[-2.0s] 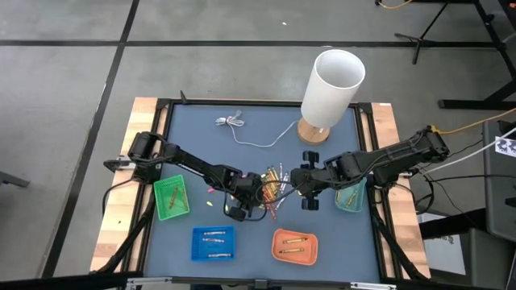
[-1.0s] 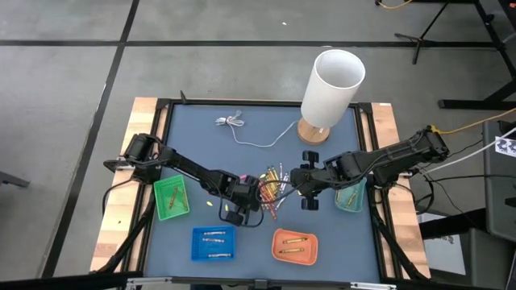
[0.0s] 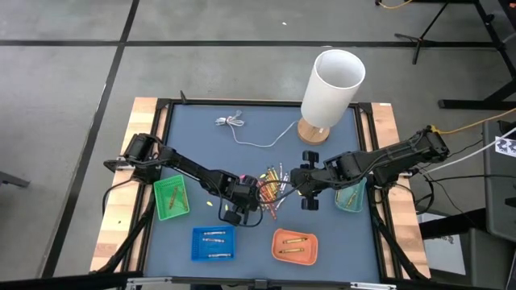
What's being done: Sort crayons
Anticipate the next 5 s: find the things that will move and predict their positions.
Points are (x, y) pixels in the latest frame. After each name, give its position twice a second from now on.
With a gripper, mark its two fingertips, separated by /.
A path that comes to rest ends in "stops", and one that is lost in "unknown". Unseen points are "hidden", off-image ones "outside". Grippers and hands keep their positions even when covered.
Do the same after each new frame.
yellow-green crayon: hidden hidden hidden hidden (285, 234) (288, 238) (289, 239) (288, 239) (287, 244) (289, 249) (290, 254)
robot's left gripper: (252, 204)/(250, 208) (251, 206)/(250, 207) (251, 207)/(251, 208) (268, 218)/(268, 218) (281, 233)/(281, 233) (283, 239)/(283, 239) (283, 239)/(283, 239) (284, 238)/(284, 239) (285, 236)/(284, 240) (284, 228)/(282, 233) (251, 208)/(250, 213)
robot's right gripper: (295, 186)/(295, 178) (295, 186)/(296, 178) (299, 186)/(299, 177) (304, 178)/(305, 169) (300, 175)/(302, 166) (299, 175)/(300, 166) (297, 175)/(299, 167) (297, 175)/(299, 167) (297, 175)/(299, 167) (295, 179)/(296, 171) (287, 194)/(288, 186)

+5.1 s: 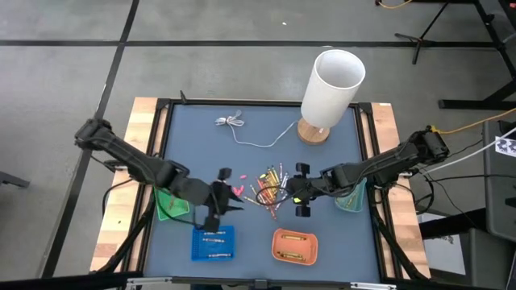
white crayon: (281, 201) (281, 201) (281, 201) (281, 201) (280, 202) (274, 203) (259, 208) (244, 215) (224, 238) (217, 239) (212, 247)
yellow crayon: (252, 201) (252, 201) (252, 201) (252, 201) (252, 201) (252, 201) (249, 202) (244, 206) stops
red-orange crayon: (272, 210) (272, 210) (272, 210) (272, 210) (272, 210) (272, 210) (264, 215) (261, 217) (261, 217) hidden hidden
robot's left gripper: (244, 203)/(243, 208) (224, 200)/(223, 205) (224, 206)/(223, 210) (224, 209)/(224, 214) (224, 209)/(224, 214) (225, 210)/(224, 214) (225, 210)/(225, 214) (230, 199)/(229, 204) (233, 178)/(233, 183) stops
robot's right gripper: (286, 196)/(287, 188) (288, 198)/(288, 190) (285, 201)/(284, 193) (286, 204)/(285, 196) (286, 206)/(286, 199) (286, 203)/(286, 203) (273, 208)/(273, 207) (253, 216)/(253, 215) (227, 238)/(227, 237) (220, 237)/(220, 236) (224, 240)/(223, 235)

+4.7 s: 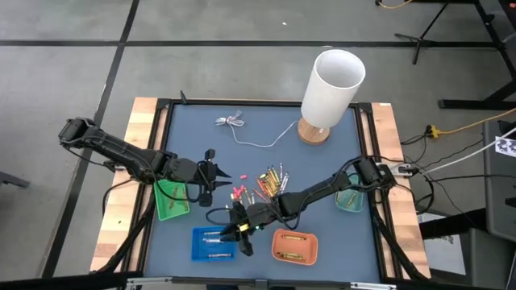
white crayon: (214, 240) (210, 251) stops
yellow crayon: (242, 207) (242, 207) (242, 207) (242, 207) (242, 207) (242, 207) (242, 207) (245, 208) (248, 209) (251, 210) (254, 210)
robot's left gripper: (233, 178)/(232, 183) (233, 179)/(233, 183) (236, 186)/(235, 191) (247, 198)/(244, 205) (249, 203)/(246, 209) (245, 206)/(240, 212) (244, 206)/(240, 211) (243, 208)/(241, 210) (244, 208)/(244, 208) (252, 212)/(252, 212) (263, 210)/(263, 211)
robot's right gripper: (220, 239)/(220, 234) (232, 240)/(231, 236) (257, 225)/(256, 220) (281, 205)/(281, 200) (293, 199)/(293, 194) (291, 200)/(292, 195) (282, 203)/(282, 198) (273, 204)/(274, 199) (270, 205)/(270, 199) (262, 208)/(263, 203) (267, 212)/(268, 207)

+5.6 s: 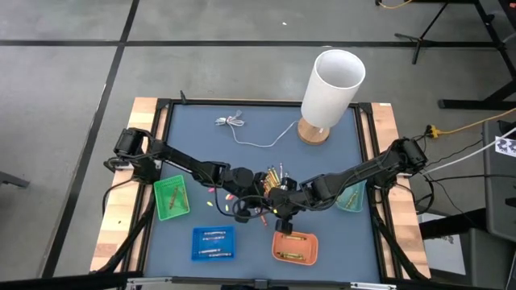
yellow crayon: (259, 210) (259, 210) (259, 210) (259, 210) hidden hidden hidden hidden (342, 193) stops
robot's left gripper: (271, 208)/(270, 208) (271, 208)/(271, 208) (273, 207)/(273, 208) (273, 206)/(273, 206) (274, 205)/(273, 206) (274, 202)/(272, 208) (271, 202)/(269, 208) (271, 203)/(269, 209) (271, 203)/(269, 208) (269, 203)/(268, 209) (272, 217)/(269, 223)
robot's right gripper: (272, 212)/(273, 206) (275, 211)/(276, 206) (276, 212)/(277, 207) (276, 211)/(277, 207) (277, 209)/(277, 207) (291, 205)/(291, 204) (318, 188)/(319, 187) (348, 189)/(349, 188) (354, 197)/(356, 196) stops

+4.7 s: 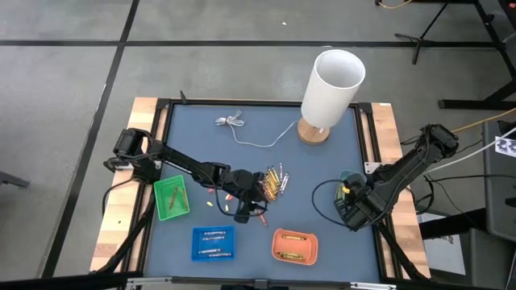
robot's left gripper: (269, 205)/(267, 211) (275, 222)/(272, 228) (270, 219)/(267, 224) (266, 215)/(264, 220) (270, 216)/(267, 221) (262, 213)/(259, 218) (260, 215)/(260, 215) (262, 214)/(262, 215) (250, 214)/(250, 214) (217, 204)/(217, 204) (180, 192)/(180, 192)
robot's right gripper: (352, 196)/(355, 195) (352, 197)/(355, 195) (347, 201)/(350, 200) (346, 202)/(349, 201) (346, 202)/(349, 201) (346, 203)/(349, 201) (345, 204)/(348, 203) (339, 208)/(342, 206) (318, 207)/(320, 204) (313, 207)/(315, 204) (301, 207)/(303, 203)

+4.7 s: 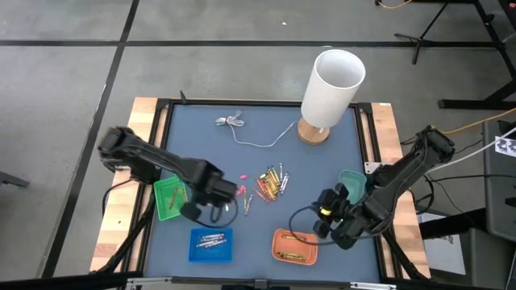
robot's left gripper: (204, 199)/(204, 200) (171, 191)/(171, 191) (172, 188)/(172, 189) (175, 183)/(174, 185) (174, 183)/(174, 186) (176, 188)/(175, 191) (182, 193)/(180, 195) (184, 192)/(183, 195) stops
robot's right gripper: (310, 207)/(312, 204) (290, 206)/(292, 203) (277, 193)/(278, 190) (275, 187)/(277, 184) (277, 184)/(278, 179) (282, 185)/(281, 177) (287, 188)/(285, 180) (290, 192)/(289, 184) stops

